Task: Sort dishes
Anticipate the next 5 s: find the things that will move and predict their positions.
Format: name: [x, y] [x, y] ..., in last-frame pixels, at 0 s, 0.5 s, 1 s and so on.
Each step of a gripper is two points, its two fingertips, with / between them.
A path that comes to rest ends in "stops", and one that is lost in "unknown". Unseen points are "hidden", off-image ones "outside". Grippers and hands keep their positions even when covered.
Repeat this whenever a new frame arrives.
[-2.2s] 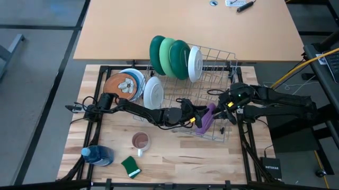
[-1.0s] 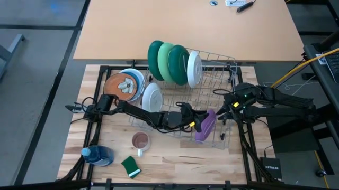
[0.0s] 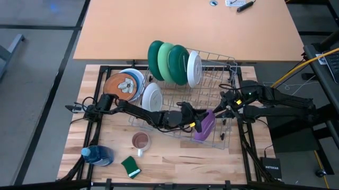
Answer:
robot's left gripper: [207, 111]/[209, 113] [208, 108]/[210, 111] [205, 116]/[207, 120] [191, 128]/[193, 131] [190, 126]/[194, 132] [195, 125]/[198, 130] [198, 123]/[198, 123] [199, 120]/[199, 120] [199, 119]/[199, 119] [200, 113]/[200, 113] [200, 105]/[200, 105]
robot's right gripper: [215, 117]/[213, 113] [214, 117]/[212, 113] [216, 120]/[214, 116] [216, 120]/[214, 116] [216, 120]/[214, 116] [216, 120]/[214, 116] [216, 120]/[214, 116] [216, 119]/[214, 115] [213, 113]/[212, 109] [211, 111]/[211, 107] [210, 110]/[210, 106]

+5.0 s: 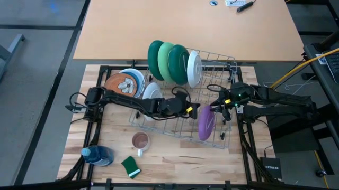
purple plate: [207, 122] [207, 119] [208, 118] [209, 116] stops
robot's left gripper: [200, 105]/[200, 105] [201, 114]/[201, 114] [201, 115]/[201, 115] [201, 114]/[201, 114] [167, 101]/[167, 101] [130, 101]/[131, 101] [123, 105]/[123, 105] [114, 105]/[116, 110] [107, 99]/[110, 103] [113, 102]/[116, 106] [120, 102]/[122, 106]
robot's right gripper: [210, 110]/[210, 106] [210, 104]/[211, 100] [214, 106]/[215, 102] [221, 107]/[222, 103] [225, 105]/[226, 101] stops

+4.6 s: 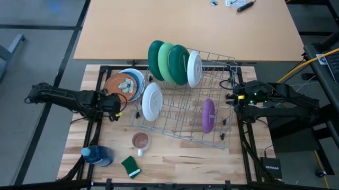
robot's left gripper: [115, 102]/[117, 106] [120, 101]/[122, 106] [120, 101]/[123, 105] [120, 102]/[124, 105] [121, 101]/[124, 105] [120, 105]/[123, 109] [123, 103]/[126, 107] [122, 99]/[125, 103] [122, 99]/[125, 103] [121, 97]/[124, 101] [121, 97]/[123, 99]

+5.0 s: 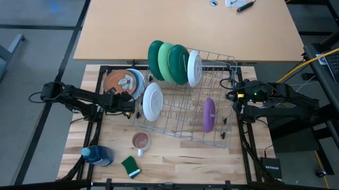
orange plate with flower: [120, 84] [118, 83] [120, 92] [120, 96] [120, 100] [120, 102] [120, 101] [119, 100] [118, 98] [116, 97] [113, 96]
robot's left gripper: [121, 97]/[123, 99] [124, 98]/[125, 98] [128, 107]/[129, 107] [128, 108]/[128, 108] [125, 118]/[127, 122] [128, 117]/[131, 120] [127, 115]/[131, 118] [124, 113]/[127, 116] [123, 110]/[127, 113] [124, 105]/[128, 107] [125, 101]/[128, 103]

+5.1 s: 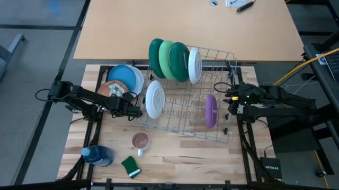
orange plate with flower: [113, 96] [113, 96] [113, 96] [113, 96] [116, 101] [119, 106] stops
robot's left gripper: [125, 101]/[129, 104] [124, 105]/[128, 108] [124, 105]/[127, 108] [125, 108]/[126, 109] [126, 111]/[126, 111] [129, 111]/[130, 112] [120, 104]/[123, 107] [119, 91]/[122, 94] [120, 84]/[123, 87] [118, 86]/[120, 89] [116, 88]/[119, 90]

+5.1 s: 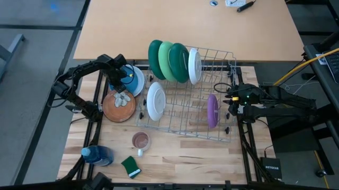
orange plate with flower: [119, 106] [119, 106] [121, 108] [123, 108] [121, 101] [120, 91] [119, 88] [119, 85] [121, 79] [124, 77] [128, 75]
robot's left gripper: [116, 88]/[118, 90] [115, 91]/[117, 93] [116, 95]/[116, 96] [115, 97]/[115, 97] [112, 89]/[112, 89] [111, 80]/[111, 80] [110, 78]/[110, 78] [107, 76]/[107, 76] [108, 71]/[108, 71] [114, 66]/[114, 66] [116, 66]/[116, 66]
robot's right gripper: [223, 101]/[225, 97] [223, 101]/[225, 97] [223, 101]/[225, 97] [223, 101]/[225, 97] [223, 101]/[225, 97] [221, 100]/[223, 96] [219, 98]/[221, 94] [209, 90]/[211, 86] [184, 80]/[186, 75] [155, 74]/[157, 69] [141, 63]/[143, 58]

